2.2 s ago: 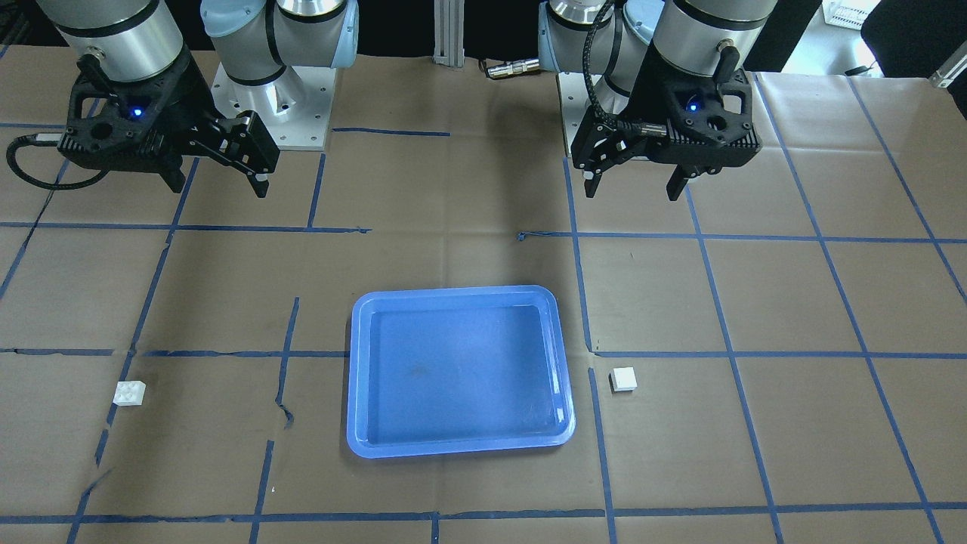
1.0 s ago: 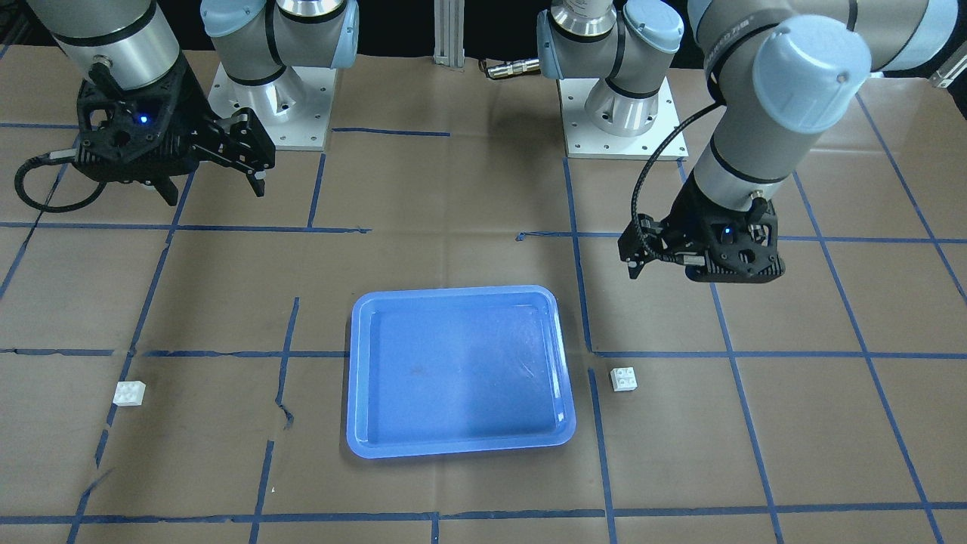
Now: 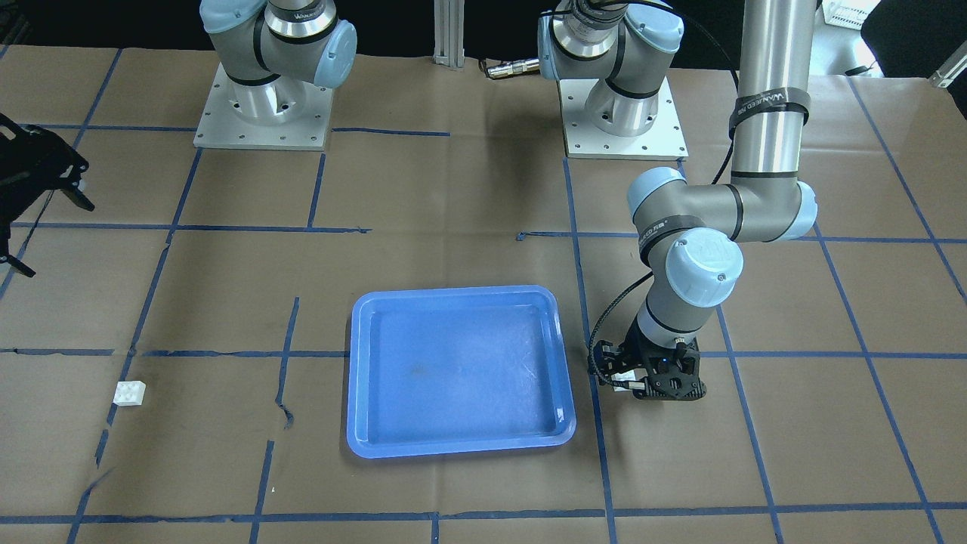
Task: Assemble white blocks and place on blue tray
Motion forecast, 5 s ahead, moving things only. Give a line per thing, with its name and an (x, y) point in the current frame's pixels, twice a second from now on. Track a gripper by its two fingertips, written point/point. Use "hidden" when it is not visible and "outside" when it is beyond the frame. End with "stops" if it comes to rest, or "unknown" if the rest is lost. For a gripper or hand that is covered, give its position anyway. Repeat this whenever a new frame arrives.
white block: (623, 379) (610, 379) (597, 378) (545, 366) (499, 358) (476, 355) (472, 353) stops
white block: (128, 393) (128, 393) (128, 393) (128, 393) (128, 393) (128, 393) (126, 394) (125, 395) (140, 389) (167, 376) (279, 368)
robot's left gripper: (657, 381)/(604, 381) (638, 384)/(614, 384) (627, 385)/(606, 382) (551, 376)/(535, 361) (490, 368)/(484, 349) (468, 365)/(465, 346) (464, 365)/(462, 345) (465, 369)/(460, 324) (486, 311)/(475, 259) (569, 231)/(535, 181) (649, 195)/(592, 155)
robot's right gripper: (89, 211)/(33, 269) (58, 258)/(28, 322) (83, 331)/(57, 391) (118, 365)/(99, 420) (134, 360)/(118, 415) (133, 365)/(118, 415) (131, 376)/(119, 414) (126, 389)/(118, 410) (116, 384)/(106, 406) (162, 367)/(153, 391) (278, 353)/(272, 377)

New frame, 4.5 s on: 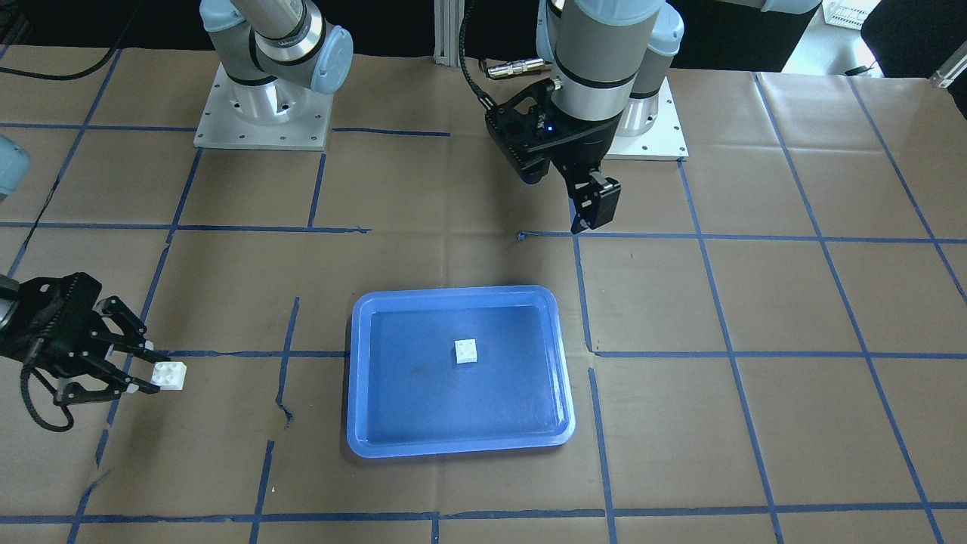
white block: (169, 375) (290, 367) (382, 359) (418, 356) (432, 355) (445, 354) stops
robot's left gripper: (577, 228)/(540, 179) (656, 192)/(597, 154) (692, 183)/(616, 170) (694, 174)/(621, 179) (695, 171)/(623, 178) (698, 167)/(625, 173) (699, 164)/(626, 170) (700, 164)/(627, 170) (700, 163)/(627, 169) (699, 159)/(625, 165) (698, 155)/(624, 161)
robot's right gripper: (171, 365)/(163, 389) (288, 353)/(283, 377) (385, 350)/(379, 371) (423, 348)/(420, 367) (435, 345)/(433, 364) stops

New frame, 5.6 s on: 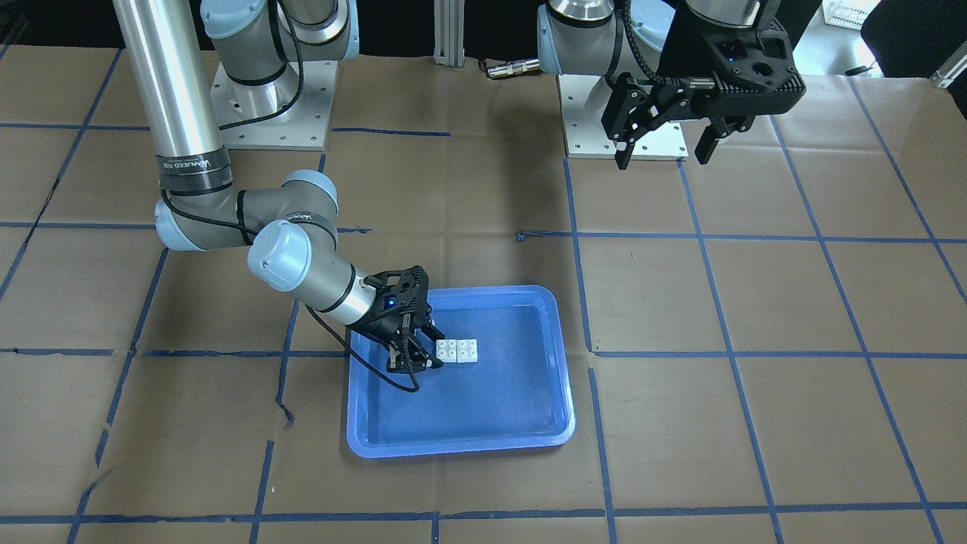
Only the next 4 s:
robot's right gripper: (442, 339)/(440, 364) (441, 337)/(438, 369) (436, 349)/(427, 401) (409, 340)/(395, 395) (358, 303)/(330, 359) (322, 281)/(269, 327) (298, 238)/(226, 267) (277, 206)/(196, 217) (263, 204)/(183, 211)

